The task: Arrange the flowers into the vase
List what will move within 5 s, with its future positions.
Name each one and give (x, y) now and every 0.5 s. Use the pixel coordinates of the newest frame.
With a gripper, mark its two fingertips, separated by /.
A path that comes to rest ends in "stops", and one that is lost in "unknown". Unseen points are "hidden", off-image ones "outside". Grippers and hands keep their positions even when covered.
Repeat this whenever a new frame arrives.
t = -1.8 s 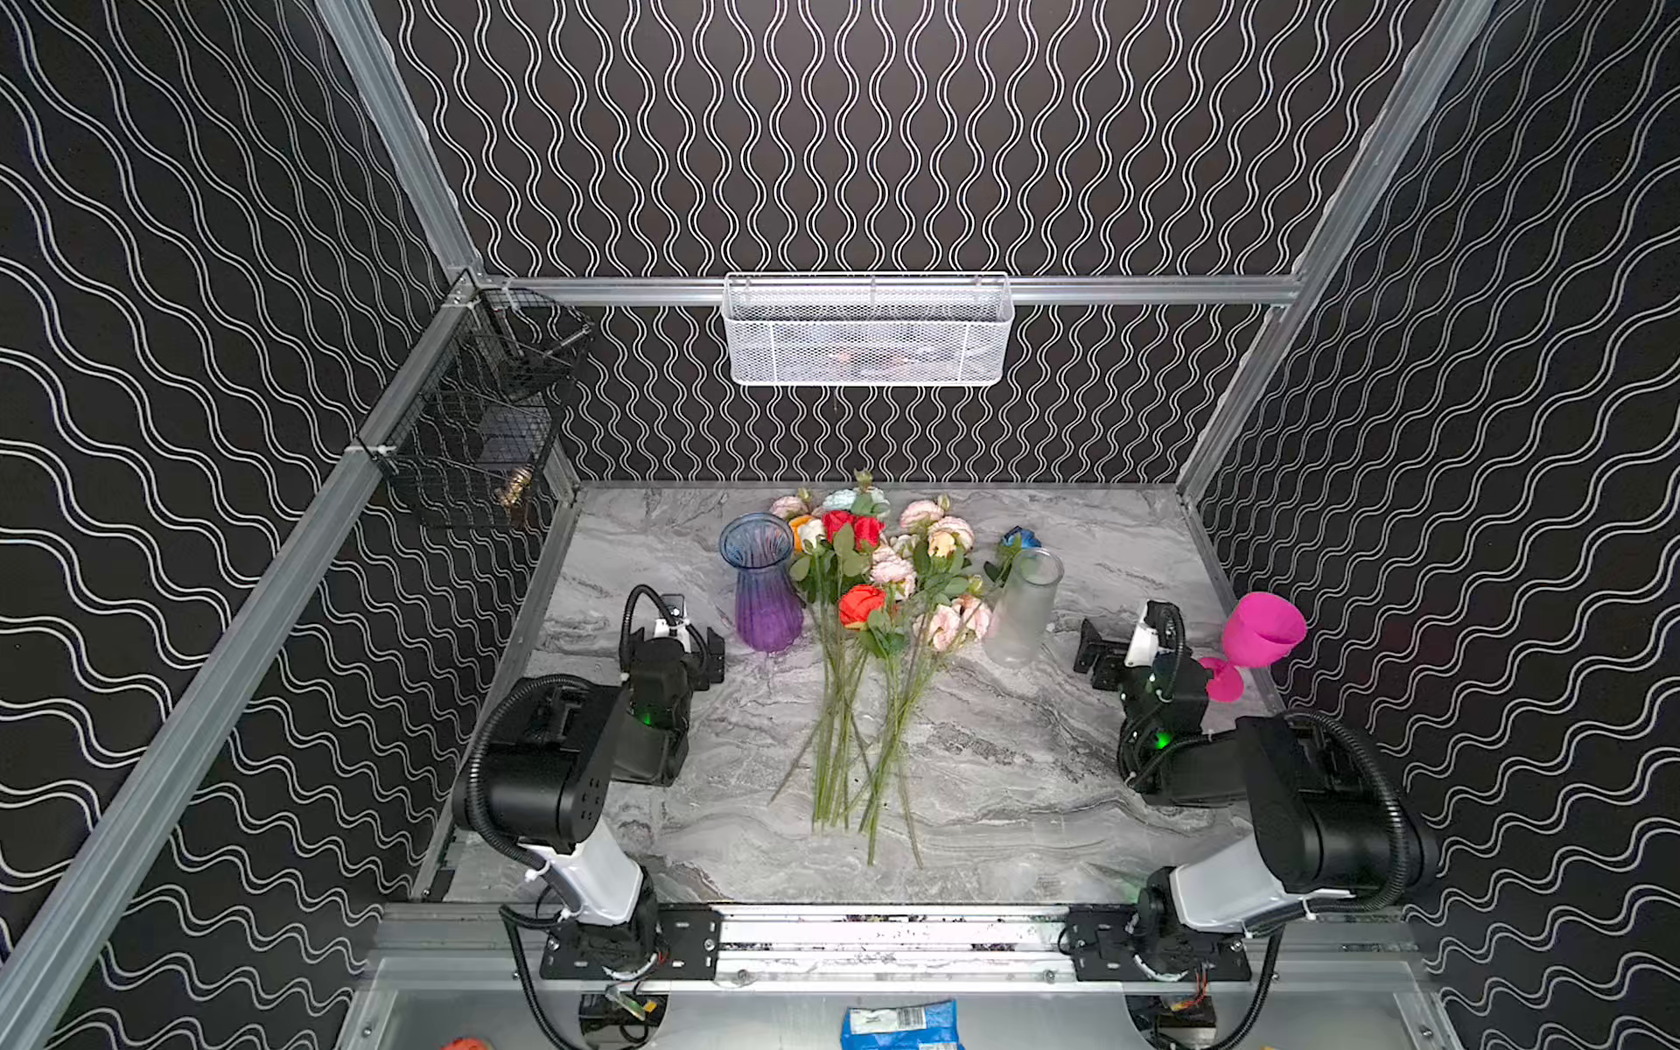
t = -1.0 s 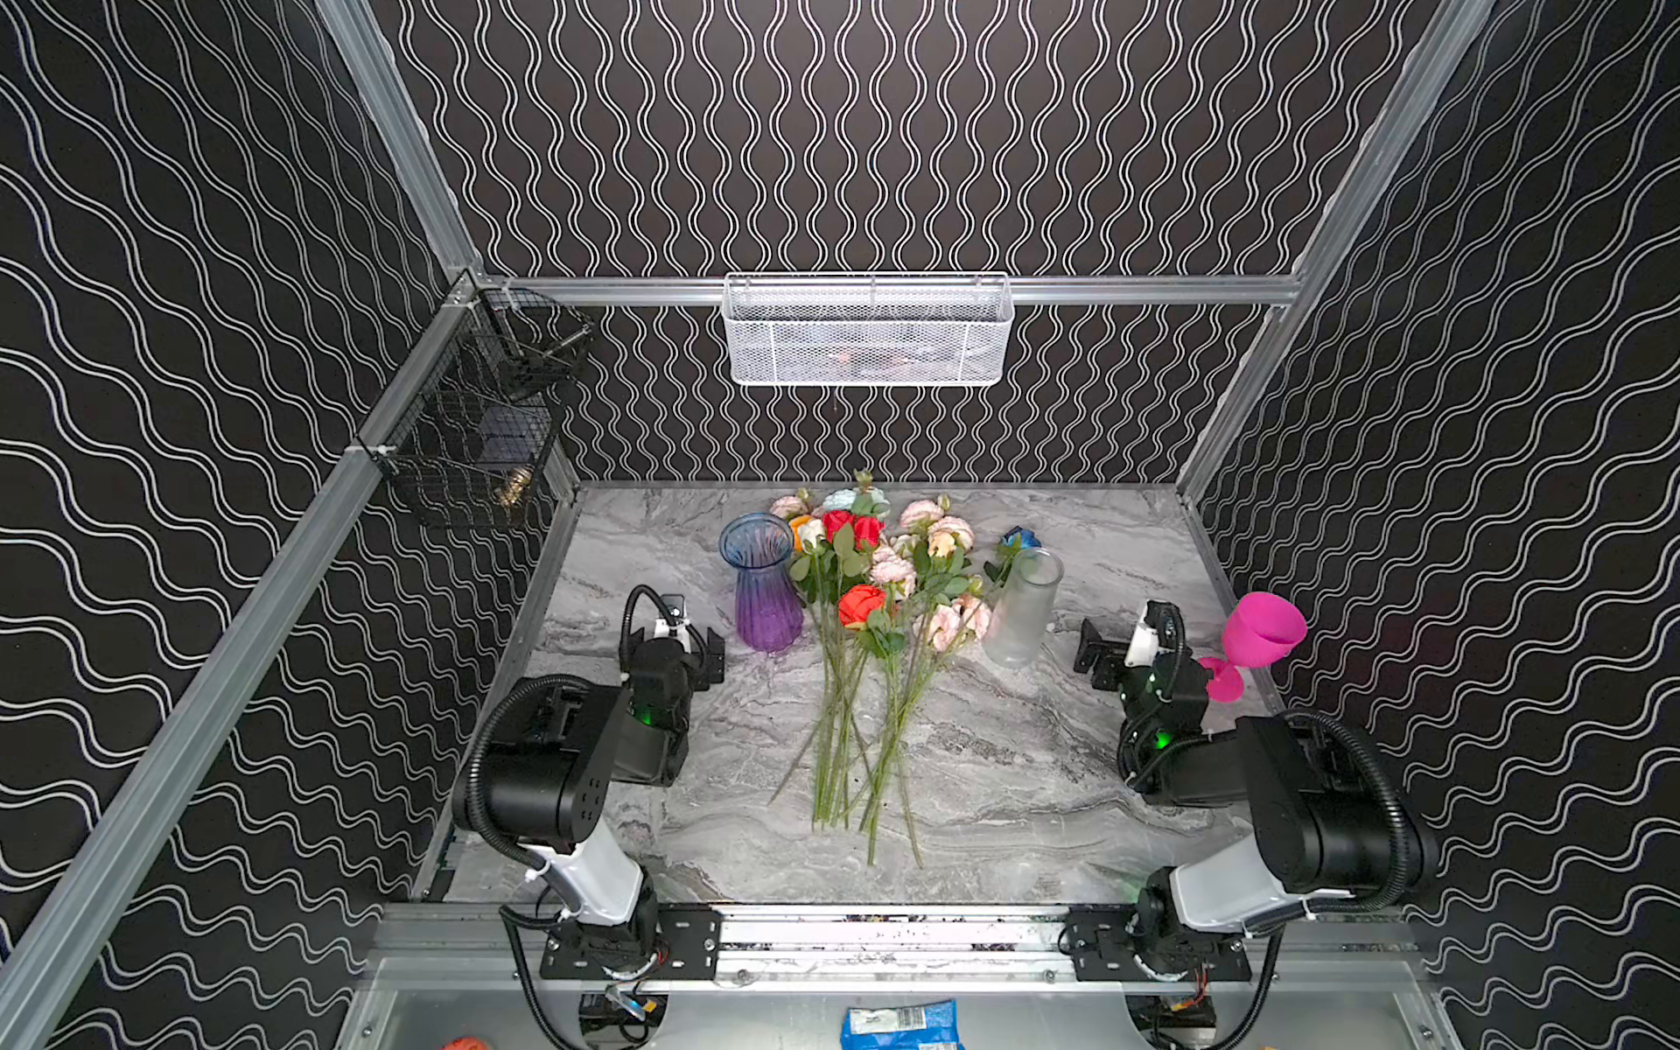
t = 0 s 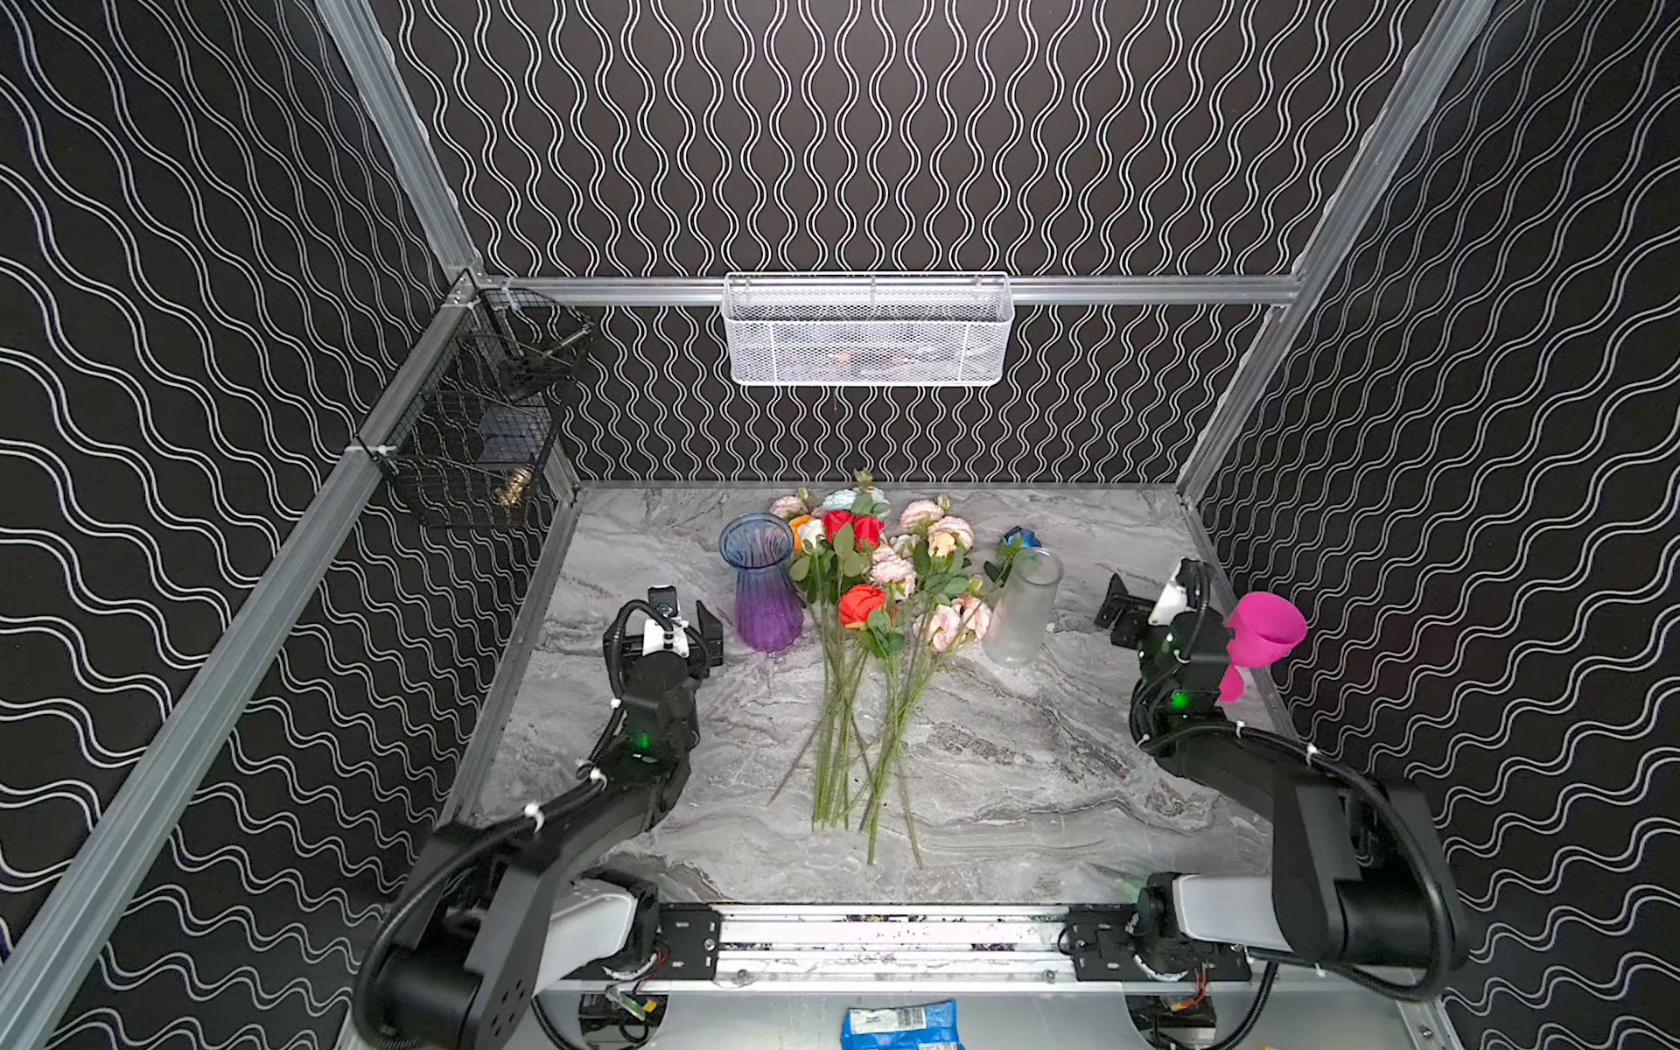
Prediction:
pale pink flower spray with bud: (895, 630) (895, 630) (895, 630) (895, 630) (895, 630) (894, 630) (892, 629) (894, 623) (899, 611) (900, 575) (896, 577)
robot's left gripper: (626, 612)/(696, 604) (565, 603)/(636, 564) (577, 648)/(640, 615) (694, 718)/(745, 699) (722, 732)/(767, 710) (736, 744)/(777, 721) (737, 738)/(778, 716) stops
robot's right gripper: (1117, 580)/(1185, 594) (1167, 500)/(1230, 534) (1039, 548)/(1059, 551) (894, 606)/(917, 601) (879, 640)/(896, 636) (889, 661)/(898, 660) (891, 659)/(892, 659) (886, 664)/(899, 663) (895, 645)/(898, 645) (887, 612)/(890, 612) (873, 597)/(876, 597)

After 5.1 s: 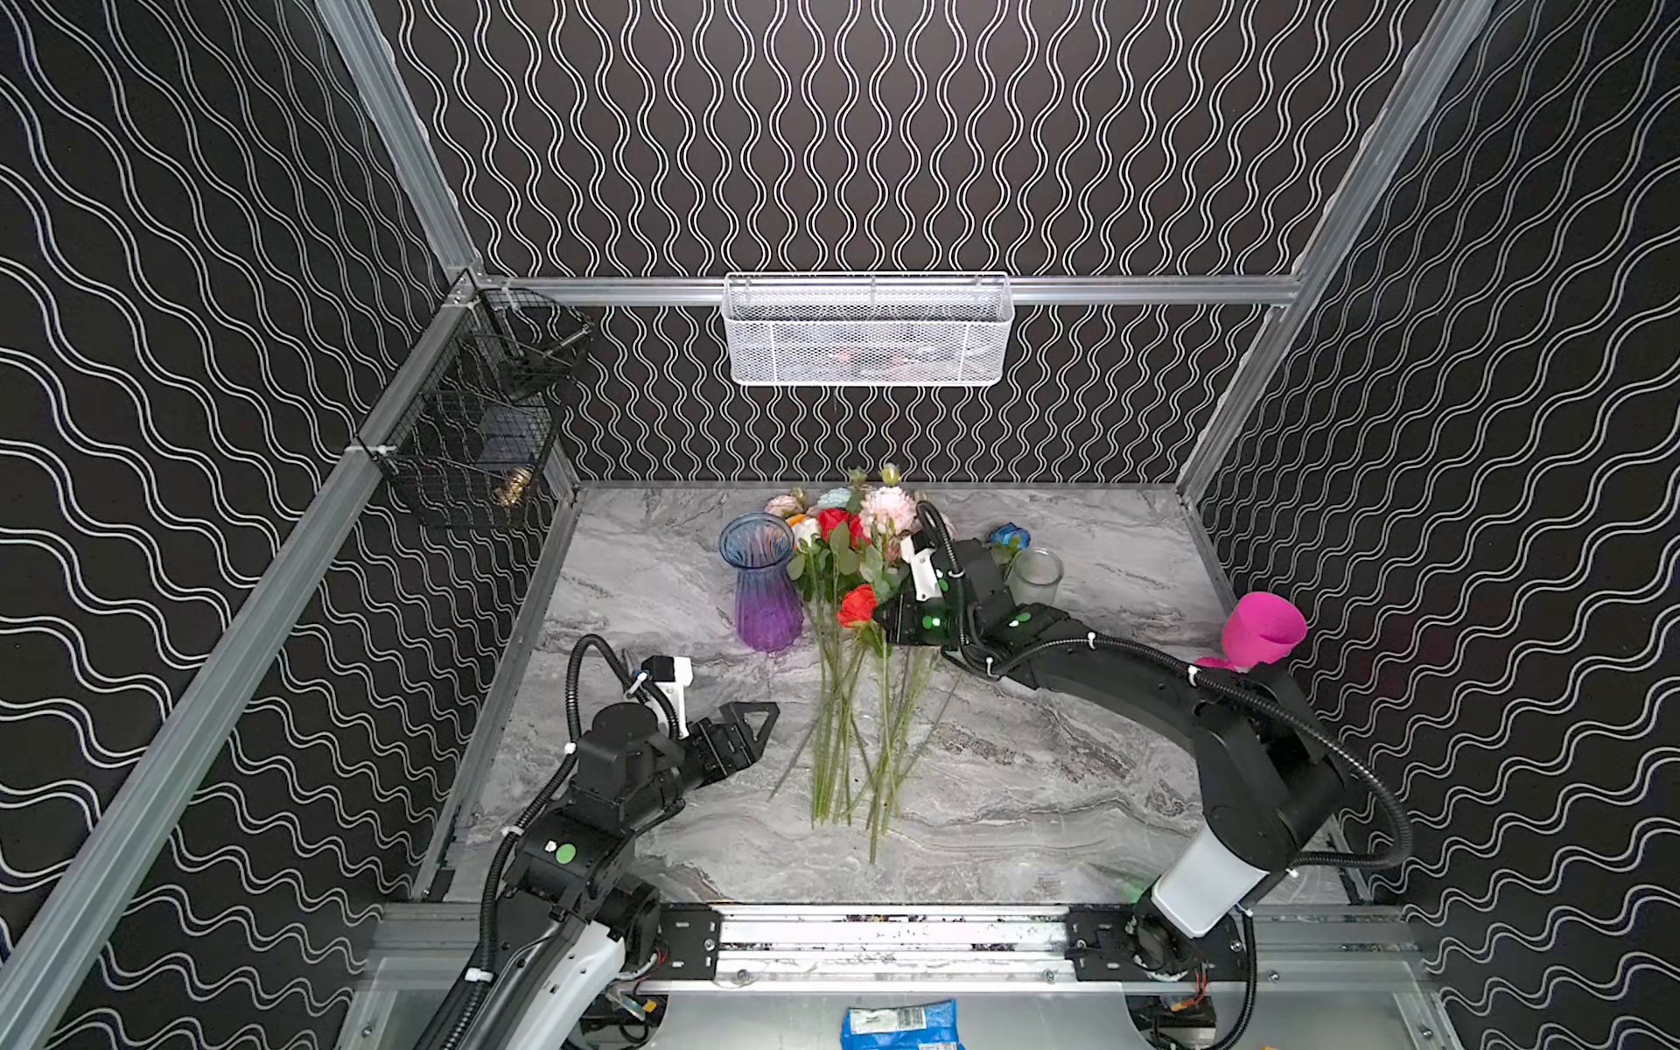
pale pink flower spray with bud: (895, 580) (896, 597) (902, 609) (903, 614) (901, 618) (894, 596) (898, 564) (903, 517) (1042, 299) (1080, 319) (1085, 371)
robot's left gripper: (734, 728)/(776, 708) (747, 741)/(787, 717) (748, 749)/(786, 724) (747, 743)/(786, 719) (743, 742)/(783, 720) (744, 729)/(785, 707) (739, 714)/(782, 693) (738, 711)/(779, 692) (751, 683)/(780, 670) (763, 672)/(788, 661) (766, 680)/(789, 668)
robot's right gripper: (875, 612)/(878, 612) (880, 618)/(889, 619) (893, 636)/(908, 636) (895, 668)/(915, 672) (900, 674)/(906, 676) (896, 650)/(897, 650) (909, 624)/(911, 624) (920, 585)/(921, 585) (1019, 422)/(1021, 422) (1113, 389)/(1116, 389) (1068, 475)/(1070, 475)

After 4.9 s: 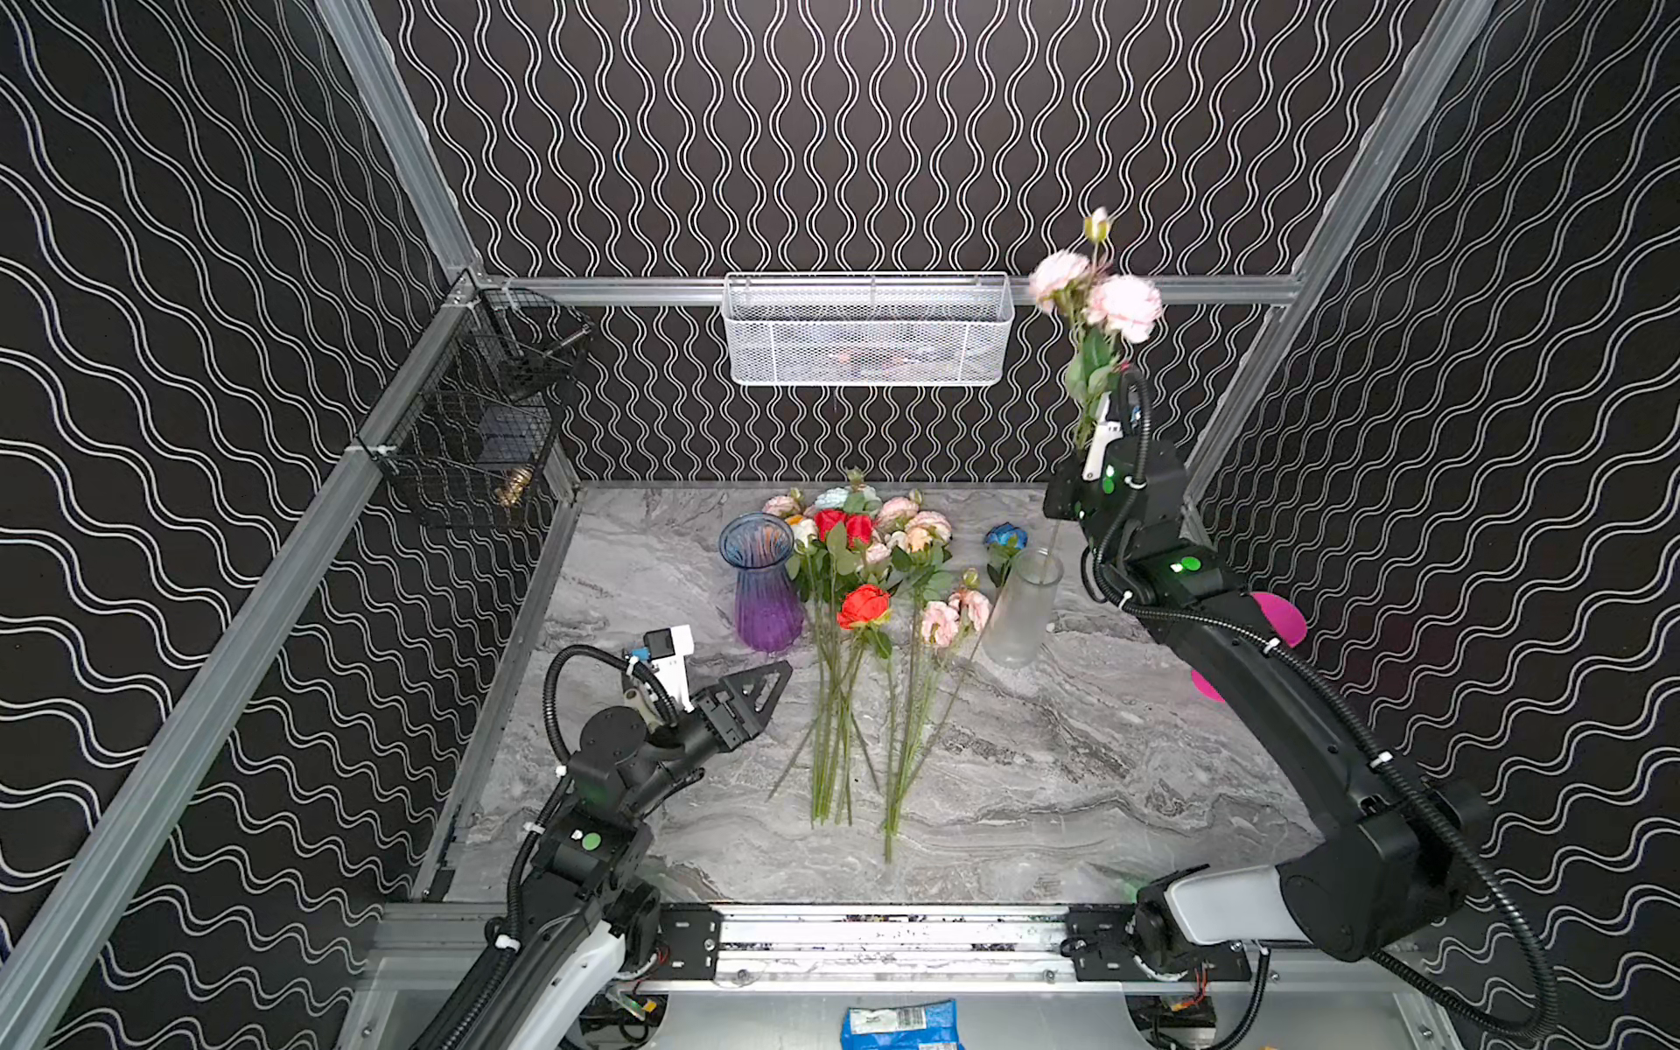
pale pink flower spray with bud: (1089, 354) (1068, 436) (1047, 448) stops
single cream rose: (908, 633) (908, 633) (908, 633) (908, 633) (908, 633) (908, 633) (908, 633) (908, 633) (910, 633) (912, 607) (911, 551)
robot's left gripper: (765, 677)/(788, 666) (764, 684)/(788, 671) (762, 686)/(787, 675) (755, 696)/(784, 683) (736, 737)/(773, 714) (738, 750)/(778, 723) (738, 741)/(777, 716) (737, 741)/(776, 716) (737, 741)/(775, 716) (734, 731)/(773, 707) (724, 730)/(763, 709)
robot's right gripper: (1076, 455)/(1079, 455) (1056, 501)/(1065, 502) (1057, 494)/(1075, 497) (1060, 511)/(1081, 514) (966, 632)/(973, 632) (902, 646)/(909, 645) (902, 652)/(912, 652) (906, 642)/(917, 642) (904, 650)/(916, 650) (909, 624)/(910, 624) (906, 589)/(907, 589)

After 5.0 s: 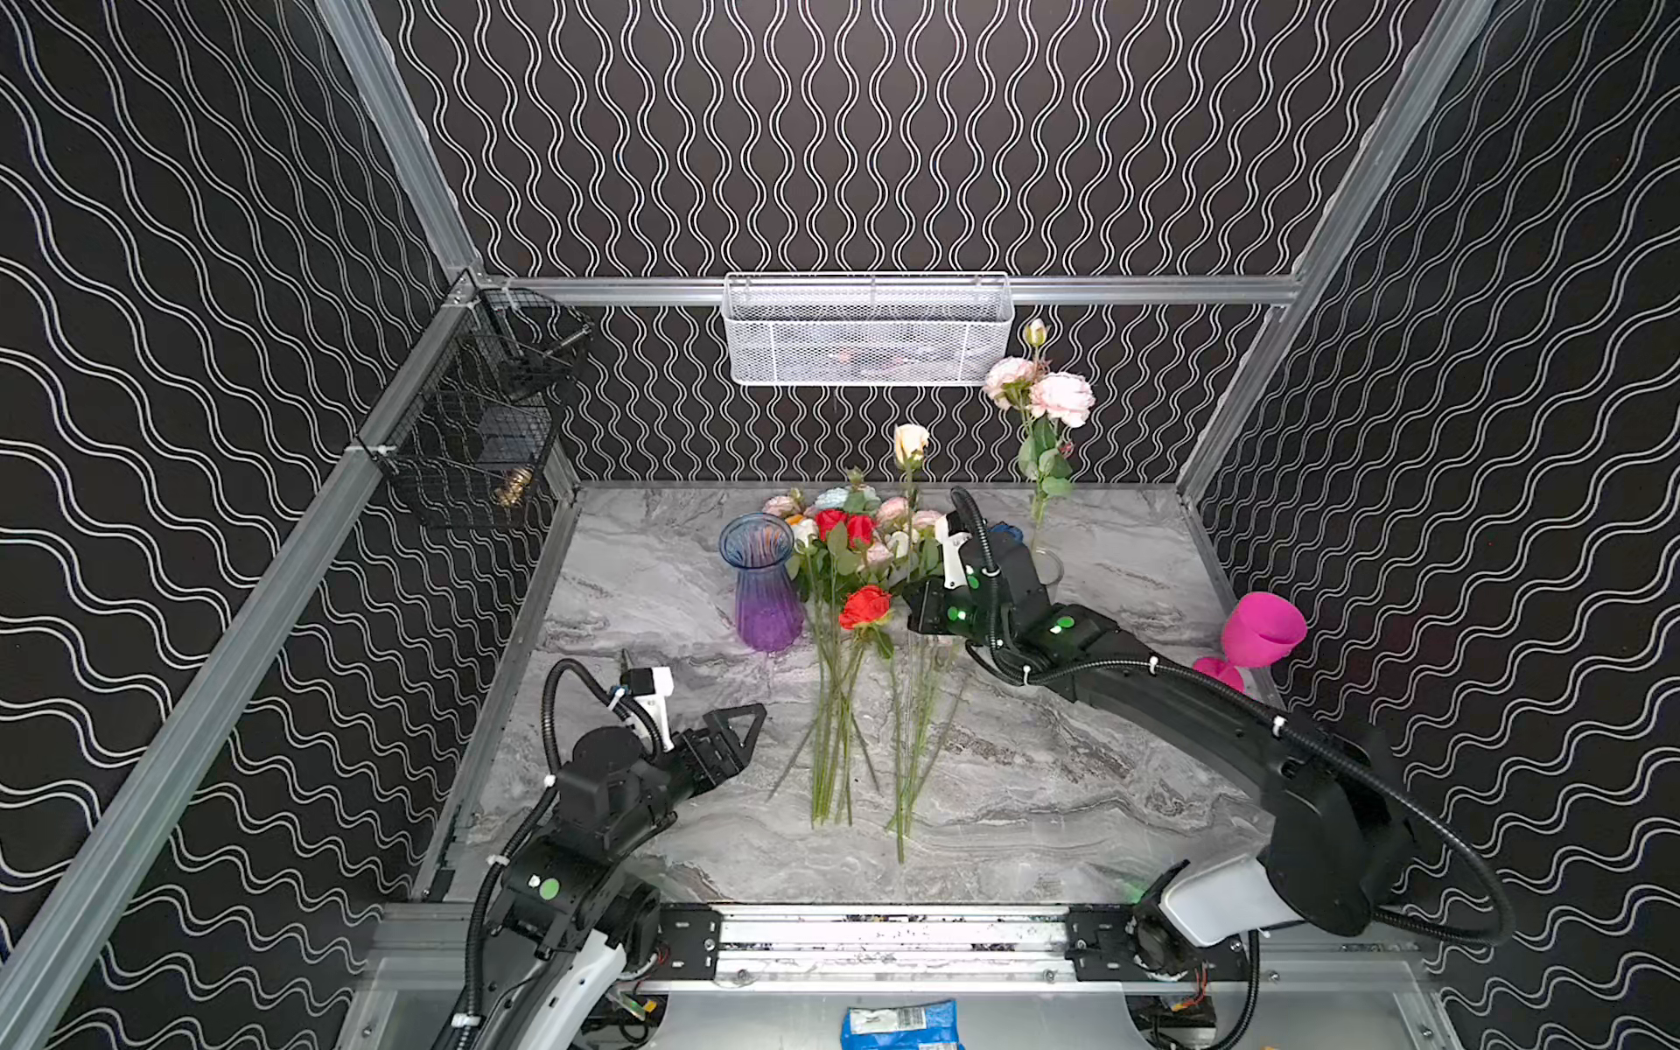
single cream rose: (911, 551) (948, 472) (1076, 346) (1170, 298) (1137, 348) (1081, 423) (1079, 466) stops
robot's left gripper: (724, 730)/(763, 709) (710, 718)/(743, 693) (772, 686)/(790, 669) (787, 659)/(797, 652) (786, 663)/(797, 657) (787, 675)/(800, 665) (786, 678)/(798, 668) (776, 688)/(796, 672) (746, 748)/(775, 717) stops
robot's right gripper: (906, 589)/(907, 589) (936, 531)/(937, 531) (1032, 444)/(1034, 444) (1138, 375)/(1140, 376) (1107, 417)/(1109, 417) (1060, 476)/(1080, 479) (1073, 476)/(1110, 482) (1045, 515)/(1075, 517) (952, 653)/(961, 653) (915, 654)/(928, 653) (918, 663)/(920, 663)

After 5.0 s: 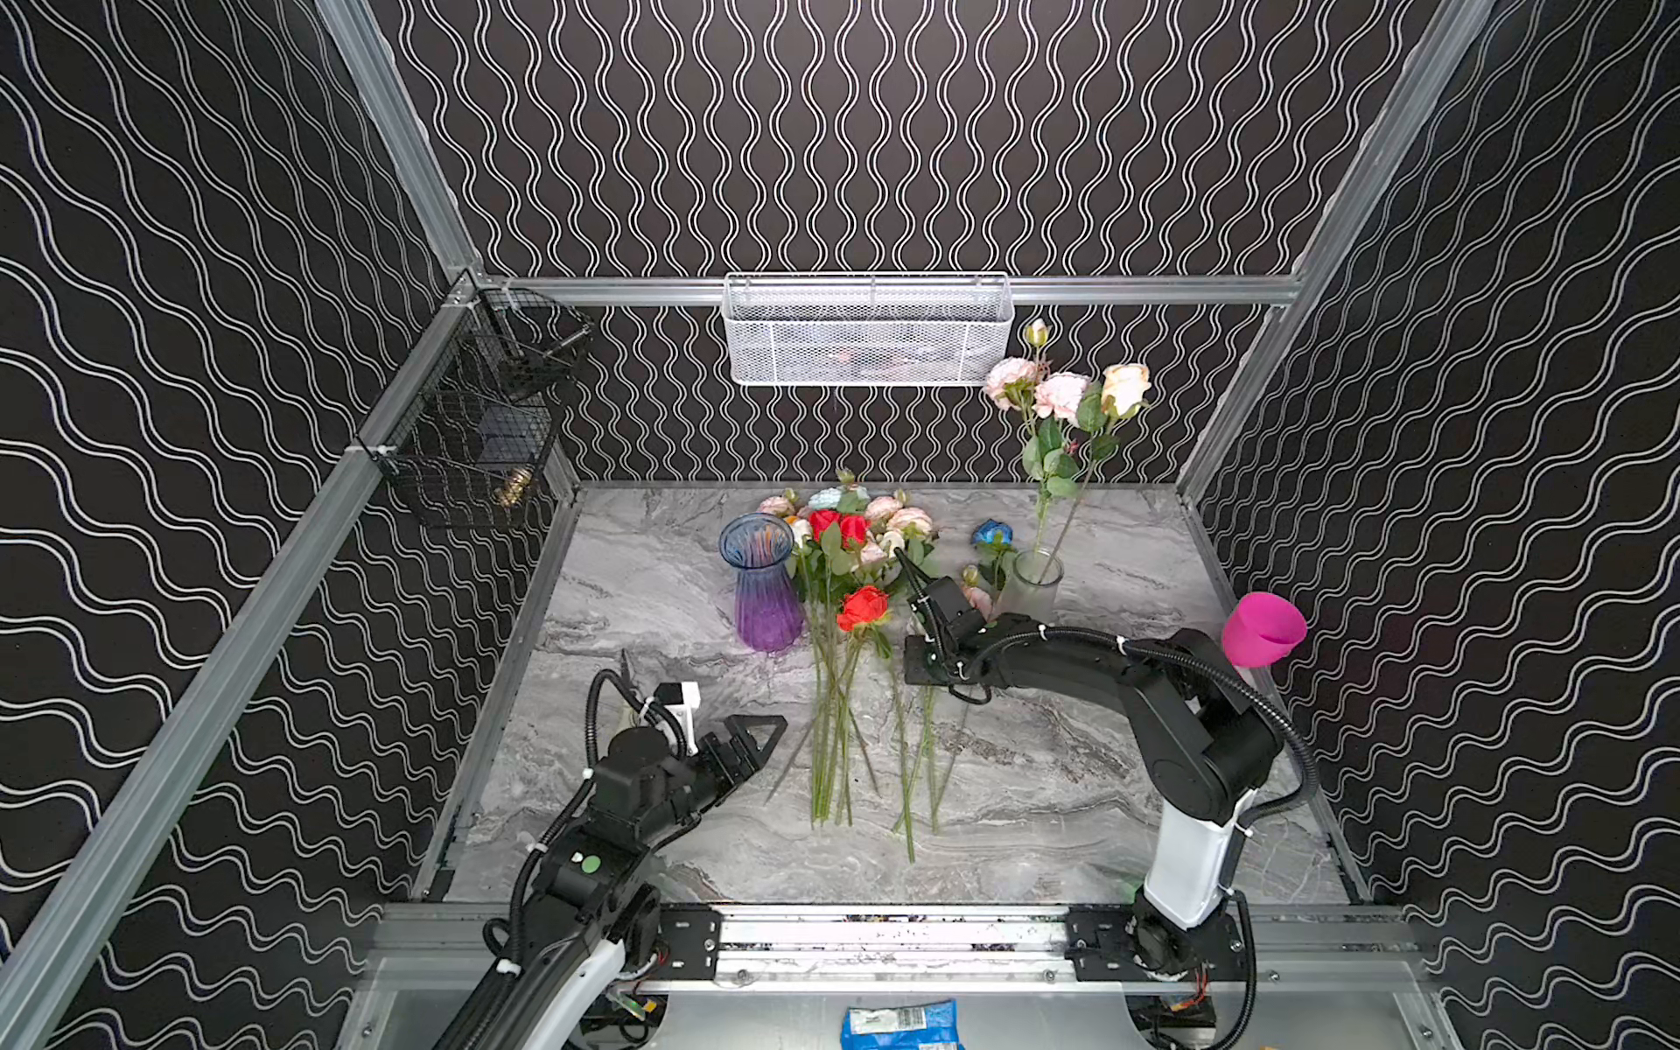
single cream rose: (1082, 472) (1082, 472) (1082, 472) (1082, 472) (1082, 472) (1082, 472) (1082, 472) (1082, 472) (1082, 472) (1091, 476) (1113, 487)
tall pink peony spray: (906, 596) (901, 572) (888, 523) (886, 466) (934, 374) (1018, 269) (1080, 213) (1126, 222) (1117, 276) (1087, 366) (1071, 405)
robot's left gripper: (755, 750)/(784, 722) (742, 745)/(777, 722) (738, 739)/(773, 718) (732, 732)/(767, 716) (736, 712)/(768, 701) (745, 670)/(770, 659) (698, 671)/(718, 667) (709, 669)/(731, 657) stops
robot's right gripper: (918, 663)/(920, 663) (913, 634)/(915, 634) (895, 638)/(896, 638) (889, 609)/(889, 609) (920, 559)/(921, 558) (994, 426)/(997, 426) (1014, 411)/(1016, 411) (1108, 386)/(1111, 386) (1075, 445)/(1077, 445) (1060, 496)/(1065, 496) (1056, 505)/(1074, 505)

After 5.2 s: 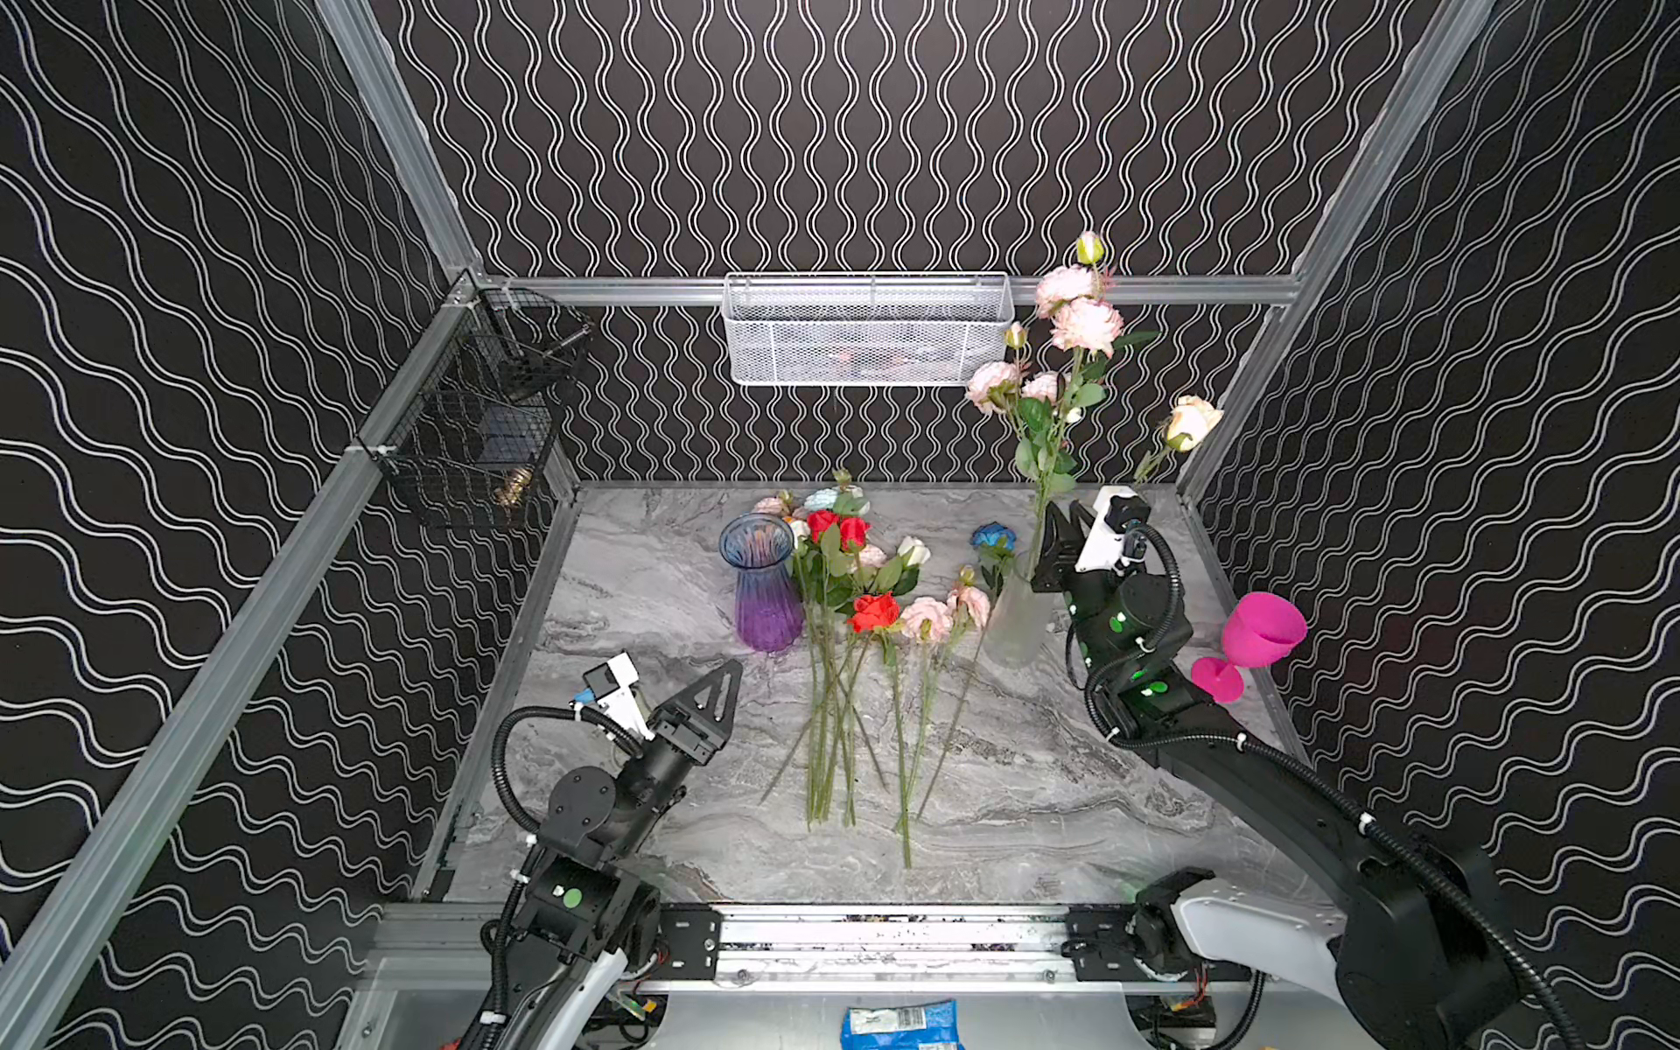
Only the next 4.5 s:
short pink flower spray: (937, 656) (937, 656) (937, 656) (936, 653) (933, 645) (936, 608) (941, 555) (960, 507) (1023, 457) (1116, 375)
robot's left gripper: (719, 674)/(736, 664) (723, 676)/(743, 662) (749, 712)/(776, 690) (774, 728)/(803, 710) (776, 726)/(806, 710) (772, 707)/(802, 694) (779, 700)/(805, 689) (786, 684)/(801, 674) (791, 674)/(799, 666) (764, 651)/(786, 646)
robot's right gripper: (1052, 505)/(1072, 505) (1017, 516)/(1047, 511) (930, 622)/(953, 616) (907, 697)/(941, 693) (934, 682)/(935, 682) (930, 661)/(931, 661) (937, 611)/(938, 611) (938, 576)/(940, 575) (981, 536)/(983, 535) (1072, 428)/(1074, 428)

